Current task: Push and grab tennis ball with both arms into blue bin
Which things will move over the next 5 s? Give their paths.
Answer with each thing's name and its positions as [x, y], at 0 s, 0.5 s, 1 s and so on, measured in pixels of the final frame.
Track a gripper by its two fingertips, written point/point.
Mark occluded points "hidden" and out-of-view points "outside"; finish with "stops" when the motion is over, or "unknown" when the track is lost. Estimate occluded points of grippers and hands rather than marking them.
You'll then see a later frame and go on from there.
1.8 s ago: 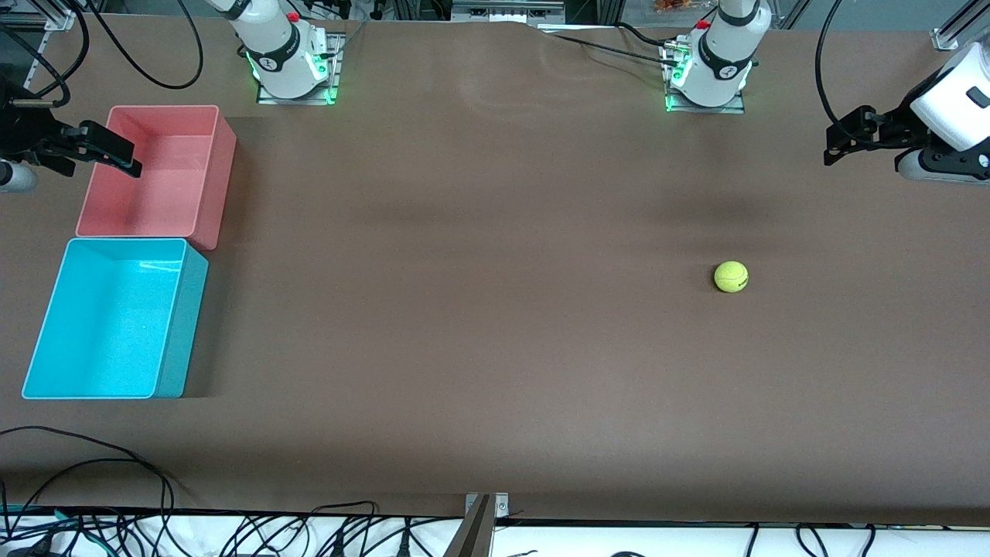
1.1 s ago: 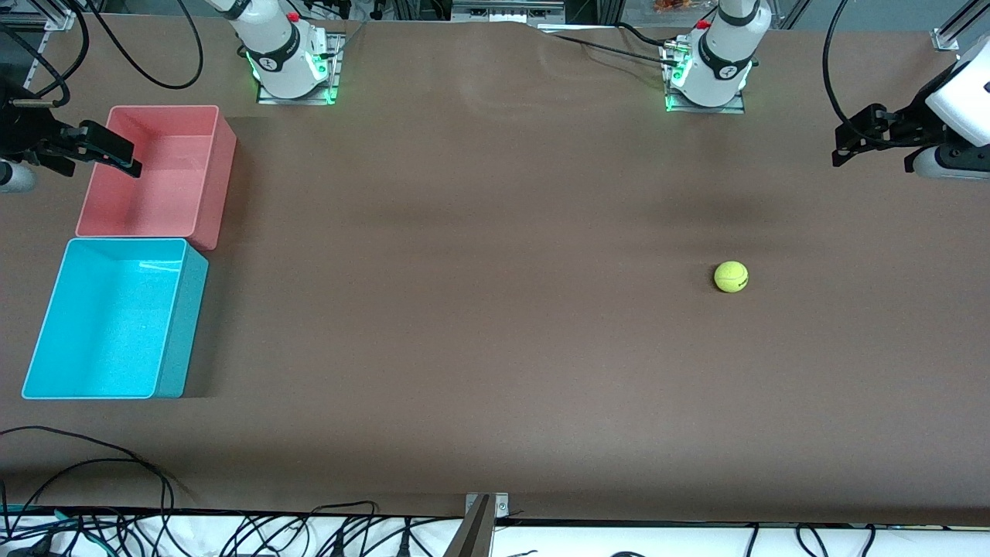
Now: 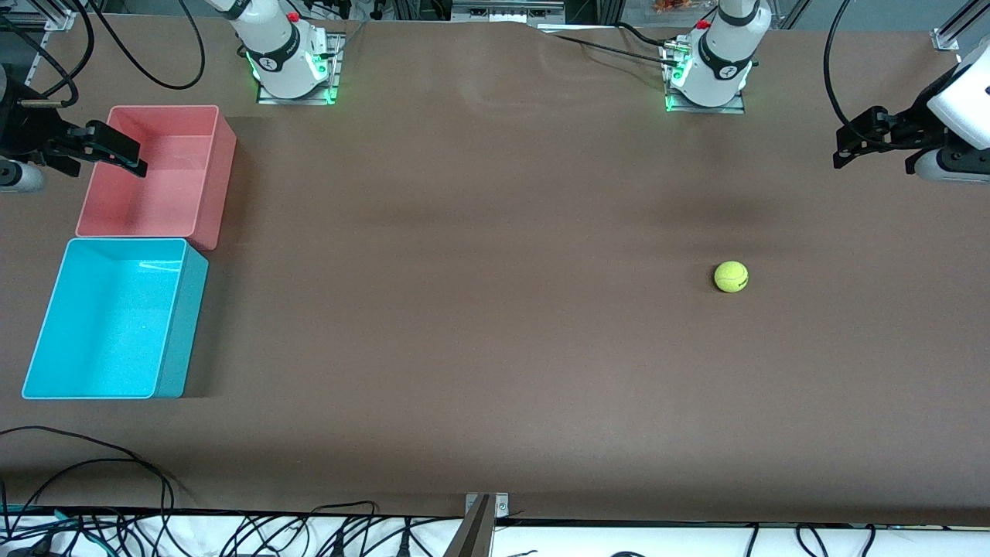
robot's right gripper: [81, 171]/[142, 171] [90, 171]/[151, 170] [90, 171]/[151, 170] [88, 171]/[150, 170] [83, 170]/[145, 170] [55, 164]/[117, 167] [59, 163]/[121, 165] [64, 166]/[126, 168] [66, 166]/[128, 168] [80, 173]/[140, 175] [89, 178]/[149, 180]

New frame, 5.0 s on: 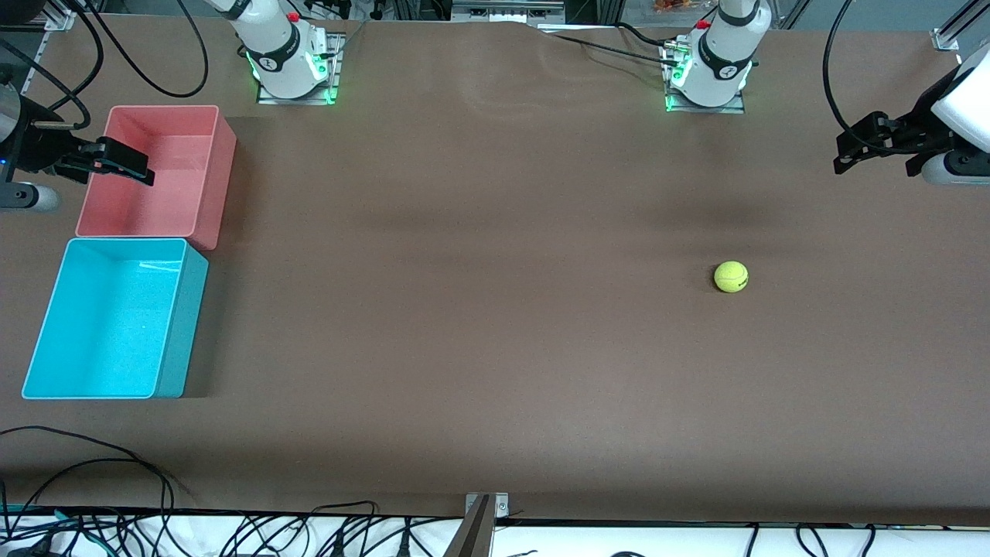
yellow tennis ball: [730, 277] [730, 277] [730, 277] [730, 277] [730, 277] [730, 277] [730, 277] [730, 277] [710, 274] [647, 258] [591, 239]
robot's left gripper: [839, 166]/[905, 168] [810, 208]/[869, 209] [788, 232]/[838, 235] [790, 234]/[802, 238] [796, 232]/[797, 232] [790, 256]/[790, 256] [773, 274]/[773, 275] [761, 278]/[761, 278] [727, 282]/[727, 283] [676, 282]/[676, 282] [714, 286]/[715, 287]
robot's right gripper: [89, 178]/[149, 180] [92, 180]/[152, 183] [95, 182]/[154, 185] [100, 185]/[159, 188] [100, 185]/[159, 188] [101, 186]/[160, 189] [104, 188]/[162, 191] [104, 189]/[162, 192] [104, 189]/[162, 192] [104, 189]/[162, 192] [137, 194]/[194, 198]

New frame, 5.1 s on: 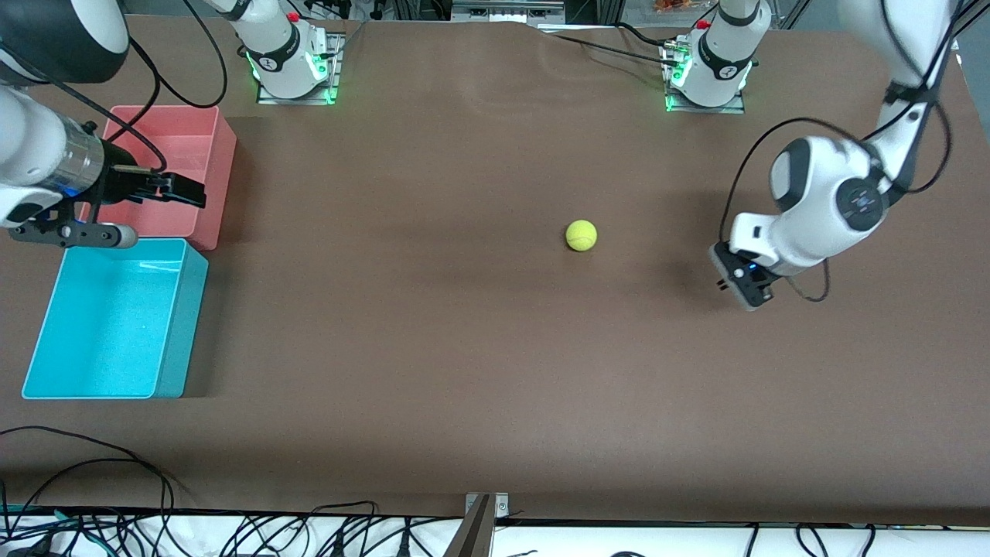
yellow tennis ball: [580, 235] [542, 220] [525, 206] [515, 195] [512, 193] [512, 193] [512, 193] [512, 193] [512, 193] [486, 212] [410, 241]
robot's left gripper: [729, 280]/[732, 285] [793, 214]/[822, 246] [802, 186]/[848, 224] [795, 163]/[856, 182] [820, 132]/[885, 140] [828, 121]/[894, 122] [835, 124]/[900, 123] [840, 124]/[905, 123] [861, 132]/[927, 129] [859, 135]/[925, 132] [859, 142]/[925, 139]
robot's right gripper: [144, 198]/[201, 203] [149, 208]/[206, 212] [197, 206]/[253, 207] [301, 203]/[354, 210] [401, 185]/[448, 195] [486, 170]/[527, 182] [505, 178]/[543, 187] [497, 185]/[534, 193] [499, 190]/[525, 194] [477, 209]/[505, 213] [391, 237]/[425, 236]

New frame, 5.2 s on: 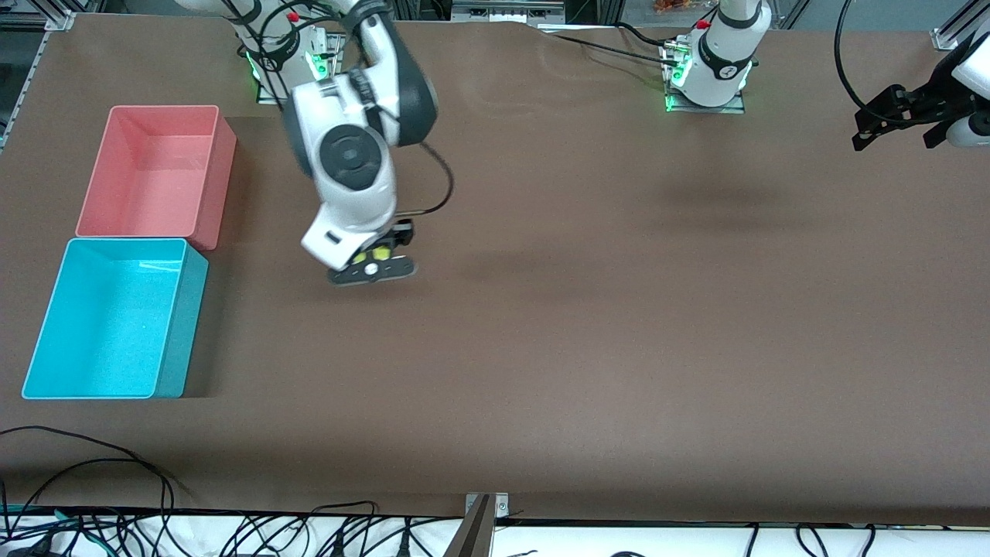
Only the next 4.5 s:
yellow tennis ball: [373, 254] [252, 277] [147, 277] [136, 270] [152, 264] [164, 265] stops
robot's right gripper: [350, 253]/[385, 249] [212, 275]/[246, 264] [124, 281]/[158, 267] [121, 270]/[151, 255] [140, 267]/[167, 253] [135, 275]/[172, 257] [124, 270]/[164, 251] [121, 245]/[167, 235] [87, 197]/[146, 187] [47, 170]/[110, 166]

